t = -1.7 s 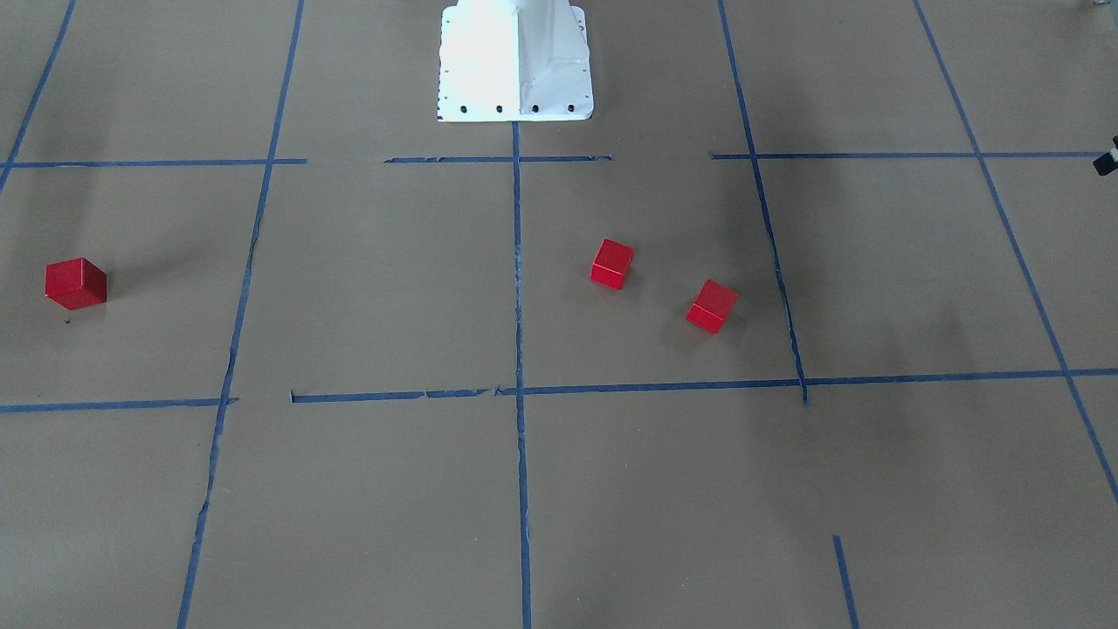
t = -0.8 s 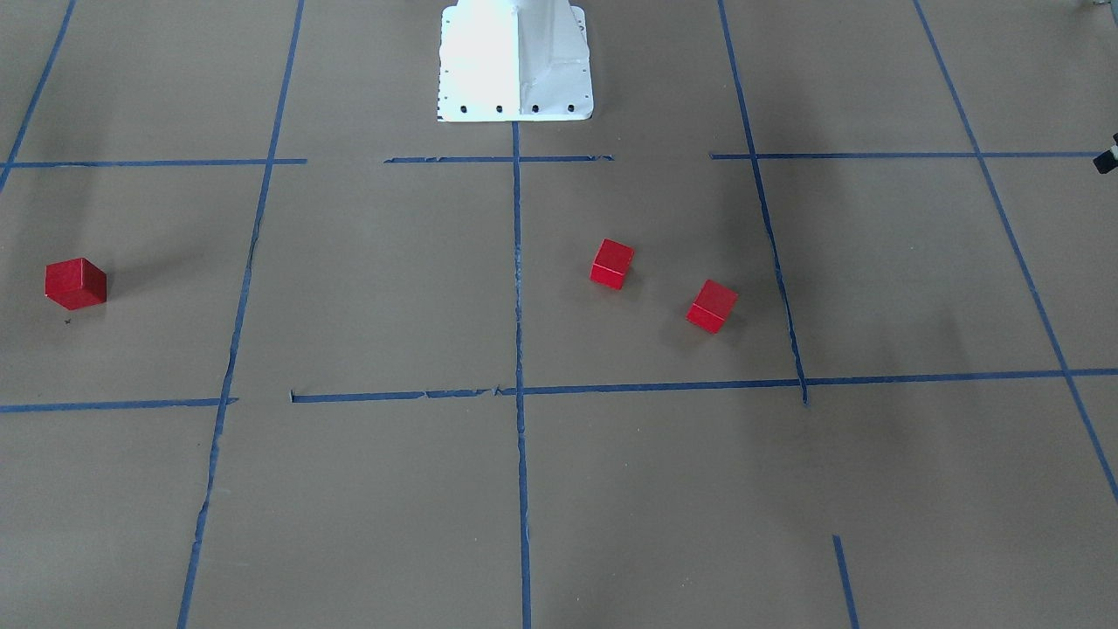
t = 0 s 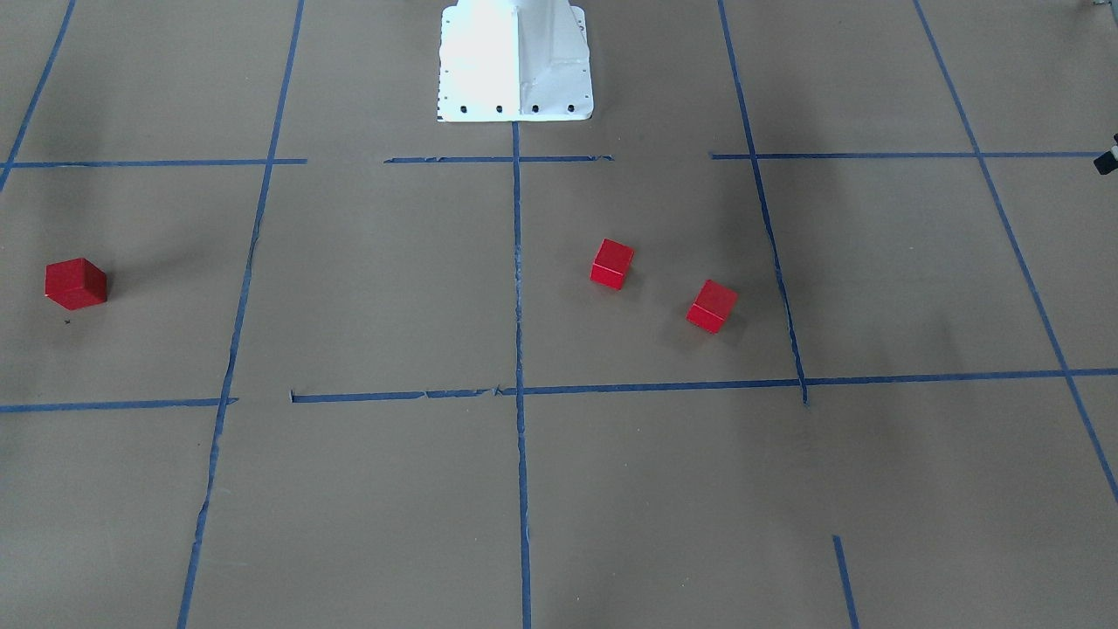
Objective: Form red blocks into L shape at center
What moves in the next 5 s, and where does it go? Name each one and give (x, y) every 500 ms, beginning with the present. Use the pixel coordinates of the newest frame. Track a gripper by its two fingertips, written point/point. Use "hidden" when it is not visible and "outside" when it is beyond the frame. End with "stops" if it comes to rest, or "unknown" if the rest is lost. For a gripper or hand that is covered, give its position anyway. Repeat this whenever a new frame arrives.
red block: (75, 283) (75, 283) (76, 283) (80, 284) (85, 284) (99, 286) (182, 280) (405, 237) (481, 250) (507, 258) (511, 257)
robot's right gripper: outside (57, 224)/outside (82, 256)/(15, 273) (99, 262)/(34, 278) (109, 272)/(47, 288) (115, 287)/(76, 298) (254, 270)/(217, 286) (438, 234)/(402, 244) (518, 255)/(482, 256) (527, 267)/(491, 265) (530, 266)/(495, 265)

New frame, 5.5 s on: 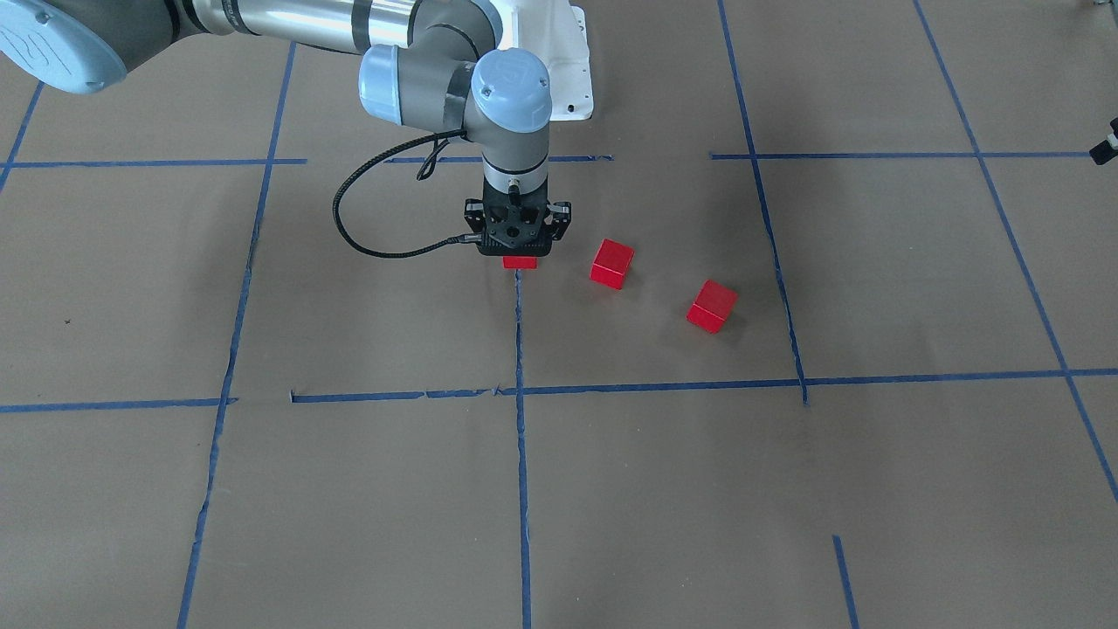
robot's left gripper: outside/(1090, 152) outside/(1090, 152) outside/(1089, 151) outside/(1089, 150) outside/(1072, 148) (971, 185)/(914, 165) (777, 226)/(720, 196) (686, 255)/(631, 225) (670, 278)/(615, 252) (646, 273)/(592, 248) (642, 277)/(589, 254)
robot's right gripper: (538, 255)/(504, 254) (538, 251)/(504, 250) (536, 251)/(501, 250) (544, 247)/(495, 246) (547, 238)/(484, 240) (461, 224)/(394, 227) (418, 215)/(351, 216) (407, 216)/(341, 216) (385, 215)/(320, 213) stops

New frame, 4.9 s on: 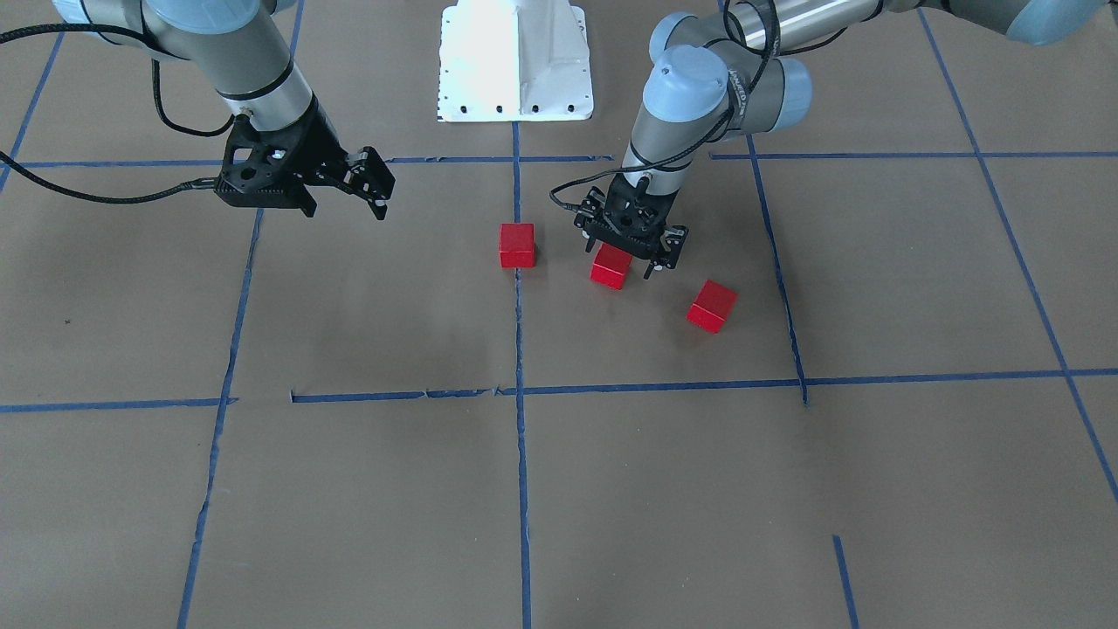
red block: (611, 264) (611, 264) (603, 267) (579, 276) (541, 278) (532, 274) (524, 270) (516, 266) stops
robot's left gripper: (643, 277)/(590, 254) (633, 276)/(585, 255) (626, 277)/(594, 265) (598, 283)/(561, 275) (555, 286)/(519, 282) (541, 285)/(506, 283) (531, 275)/(496, 274) (531, 273)/(496, 271) (530, 272)/(496, 270) (536, 271)/(491, 269) (550, 277)/(487, 272)
robot's right gripper: (381, 217)/(316, 215) (380, 218)/(315, 215) (380, 217)/(315, 214) (379, 216)/(314, 214) (373, 215)/(309, 212) (342, 212)/(279, 207) stops

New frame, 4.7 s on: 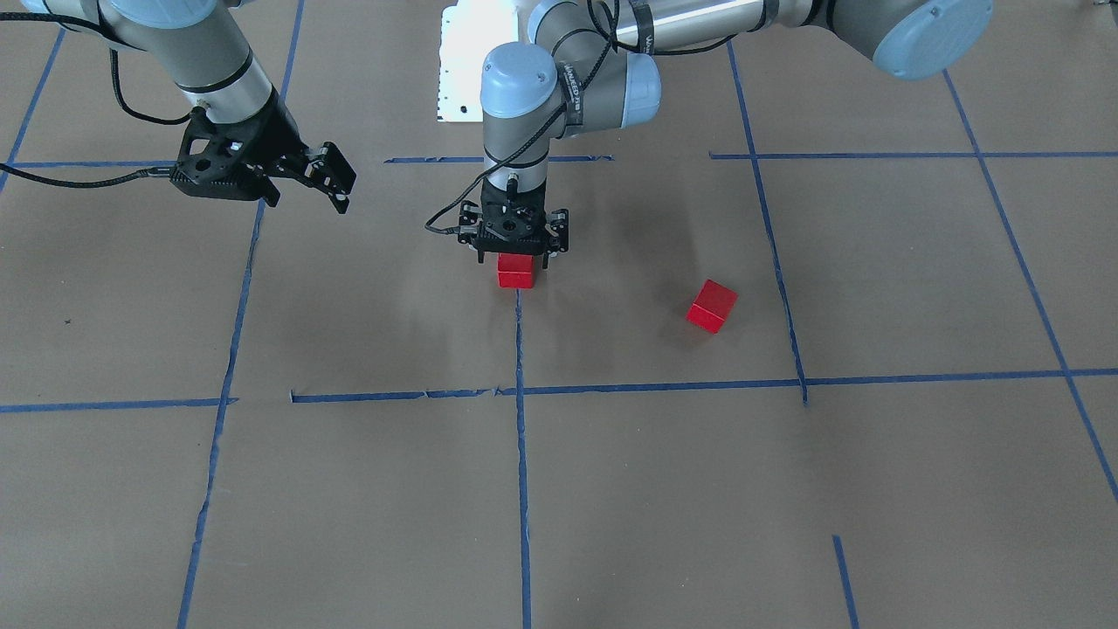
red block: (711, 306) (711, 306) (711, 306) (711, 306) (711, 306) (710, 306) (710, 306) (698, 298) (659, 272) (624, 252) (603, 248)
robot's left gripper: (536, 271)/(486, 268) (587, 286)/(522, 279) (698, 310)/(633, 294) (738, 317)/(678, 298) (750, 322)/(689, 307) (746, 322)/(687, 307) (729, 318)/(687, 306) (717, 311)/(682, 304) (685, 274)/(655, 287) (633, 243)/(616, 266) (600, 240)/(597, 268)

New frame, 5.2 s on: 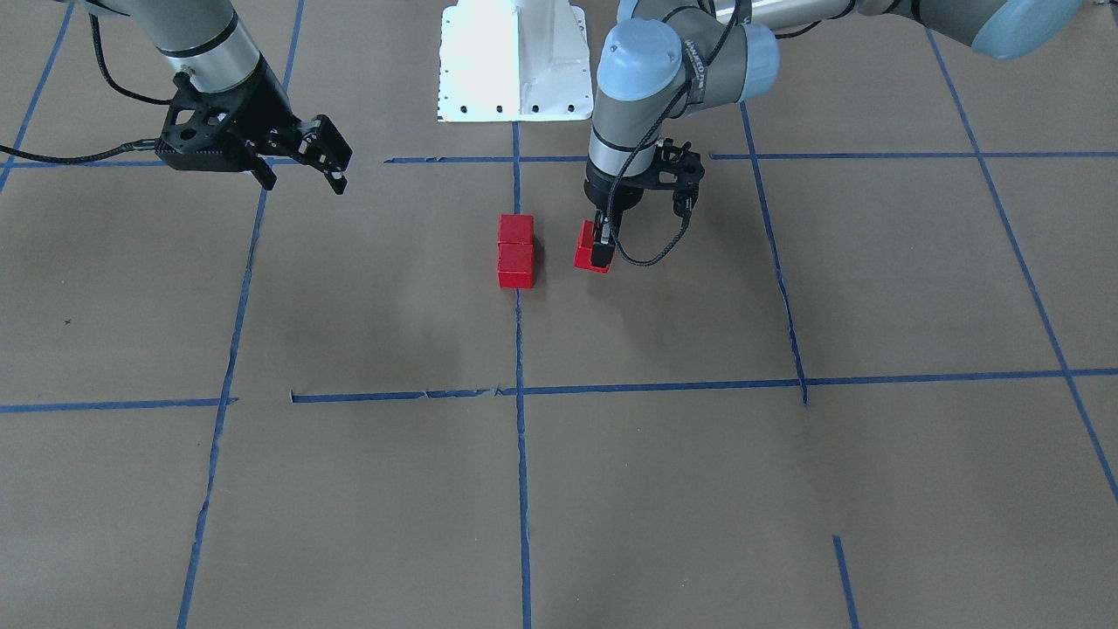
red block: (594, 246) (578, 255) (561, 264) (554, 267) stops
robot's left gripper: (594, 247)/(594, 276) (569, 258)/(574, 287) (561, 261)/(568, 290) (552, 259)/(560, 288) (553, 259)/(560, 288) (547, 247)/(556, 290) (541, 233)/(549, 283) (600, 207)/(594, 258) (716, 212)/(682, 248) (879, 237)/(823, 257) (1063, 235)/(993, 240)
robot's right gripper: (341, 191)/(276, 188) (341, 190)/(276, 187) (341, 188)/(276, 186) (340, 189)/(276, 187) (340, 190)/(276, 187) (341, 189)/(276, 186) (340, 190)/(276, 187) (307, 213)/(241, 208) (223, 252)/(151, 248) (144, 272)/(67, 271) (37, 273)/outside

